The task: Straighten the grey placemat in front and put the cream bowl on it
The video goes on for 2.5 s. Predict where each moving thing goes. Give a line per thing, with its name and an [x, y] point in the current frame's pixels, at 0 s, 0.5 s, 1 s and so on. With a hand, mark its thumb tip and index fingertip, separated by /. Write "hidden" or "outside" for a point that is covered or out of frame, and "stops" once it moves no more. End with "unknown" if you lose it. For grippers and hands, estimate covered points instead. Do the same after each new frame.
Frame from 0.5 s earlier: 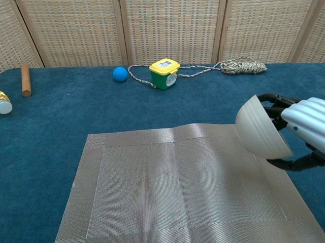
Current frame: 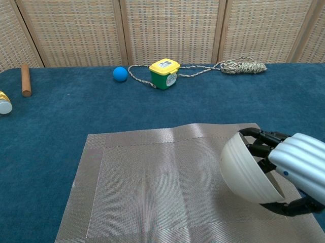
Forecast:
cream bowl: [249, 171] [232, 180] [218, 169] [196, 169] [197, 173] [197, 173]
five-fingered robot hand: [259, 204]/[265, 183] [244, 213]/[252, 197] [230, 200]/[234, 186] [240, 196]/[214, 156] [274, 175]/[241, 114] [308, 147]/[280, 80]

